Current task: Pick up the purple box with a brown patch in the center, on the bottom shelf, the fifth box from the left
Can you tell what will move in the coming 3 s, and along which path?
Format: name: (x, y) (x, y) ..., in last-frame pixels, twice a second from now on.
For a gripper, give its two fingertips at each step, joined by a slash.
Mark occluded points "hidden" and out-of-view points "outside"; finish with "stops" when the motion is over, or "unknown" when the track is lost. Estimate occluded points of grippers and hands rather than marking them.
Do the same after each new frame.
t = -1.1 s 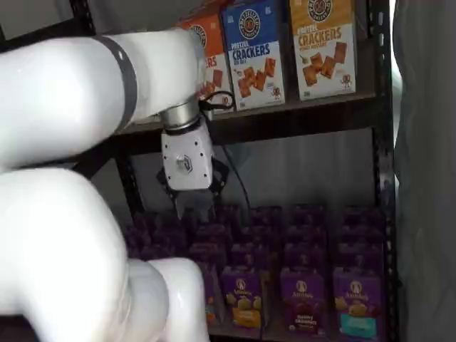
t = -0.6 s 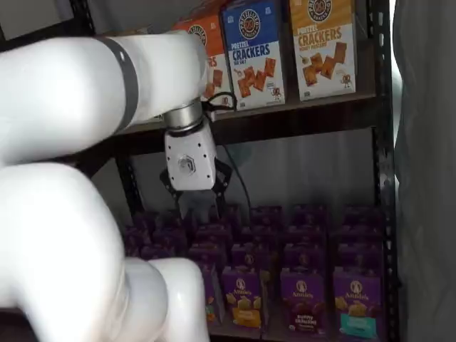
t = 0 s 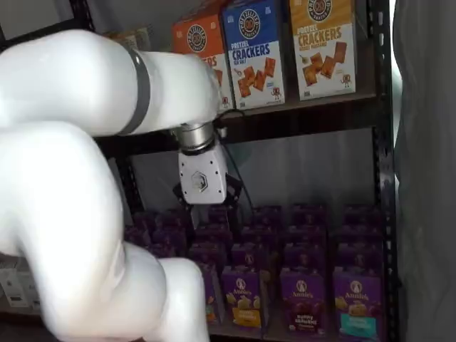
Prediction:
gripper: (197, 223)/(231, 222) (208, 237)/(240, 236) (219, 255)/(250, 255) (236, 276)/(266, 276) (245, 282)/(275, 282) (255, 282)/(284, 282) (261, 279)/(289, 280)

